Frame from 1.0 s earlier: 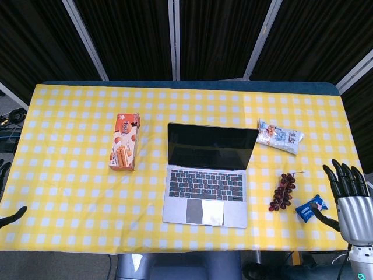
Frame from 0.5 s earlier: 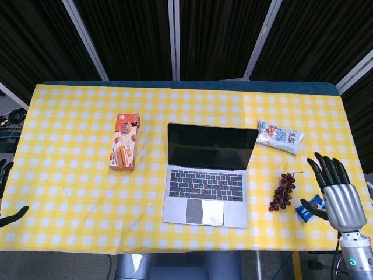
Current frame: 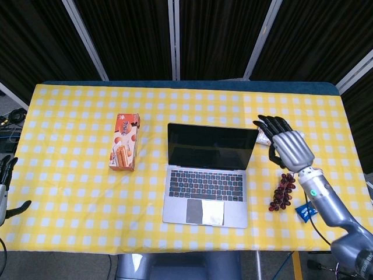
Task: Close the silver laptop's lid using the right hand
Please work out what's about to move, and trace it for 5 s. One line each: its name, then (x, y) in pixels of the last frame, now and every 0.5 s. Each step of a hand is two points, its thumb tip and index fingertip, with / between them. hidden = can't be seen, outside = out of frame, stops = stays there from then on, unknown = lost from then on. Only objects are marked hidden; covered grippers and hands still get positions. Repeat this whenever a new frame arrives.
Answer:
silver laptop: (208, 174) (208, 174) (208, 174) (207, 177) (205, 187) (203, 198) stops
left robot hand: (30, 201)/(17, 158) (30, 200)/(16, 157) (31, 200)/(20, 157) (32, 200)/(21, 157) (34, 200)/(23, 158) (36, 200)/(25, 158) (36, 200)/(27, 158) stops
right robot hand: (271, 150)/(254, 122) (244, 136)/(228, 115) (237, 137)/(223, 123) (235, 141)/(221, 131) (231, 155)/(217, 145) (226, 181)/(212, 171) (220, 200)/(208, 196) (221, 210)/(208, 206) (231, 209)/(213, 198) (264, 202)/(248, 172) (296, 201)/(294, 162)

